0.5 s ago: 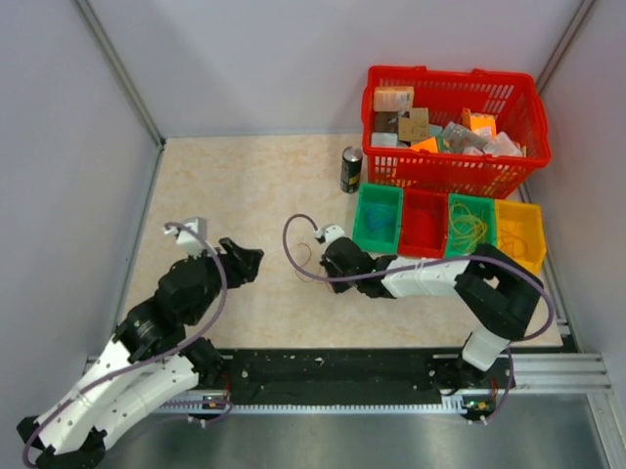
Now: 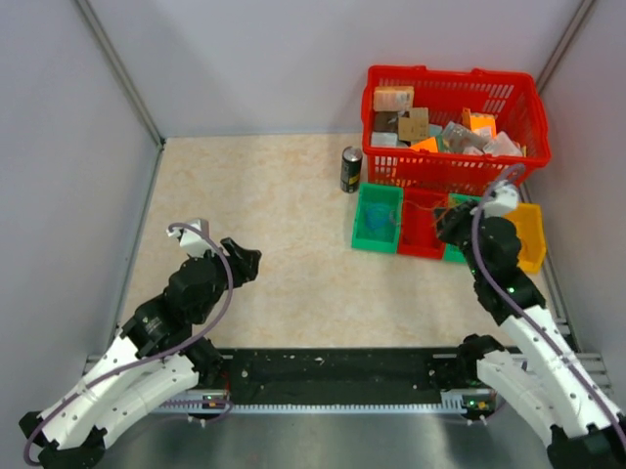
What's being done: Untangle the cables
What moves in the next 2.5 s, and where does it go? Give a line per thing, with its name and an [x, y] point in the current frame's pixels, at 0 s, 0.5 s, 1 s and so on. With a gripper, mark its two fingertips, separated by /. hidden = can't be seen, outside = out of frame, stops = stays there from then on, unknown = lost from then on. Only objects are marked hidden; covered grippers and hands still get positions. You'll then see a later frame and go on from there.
thin orange cable: [427, 214] [510, 231] [512, 238] stops
robot's left gripper: [239, 257]/[258, 252] [241, 258]/[260, 253] [240, 258]/[259, 254] [246, 259]/[267, 254] [251, 259]/[273, 255] [238, 242]/[261, 242]
robot's right gripper: [436, 209]/[436, 209] [530, 218]/[530, 218] [513, 237]/[516, 241] [509, 192]/[533, 216] [376, 263]/[408, 259] [412, 247]/[446, 238]

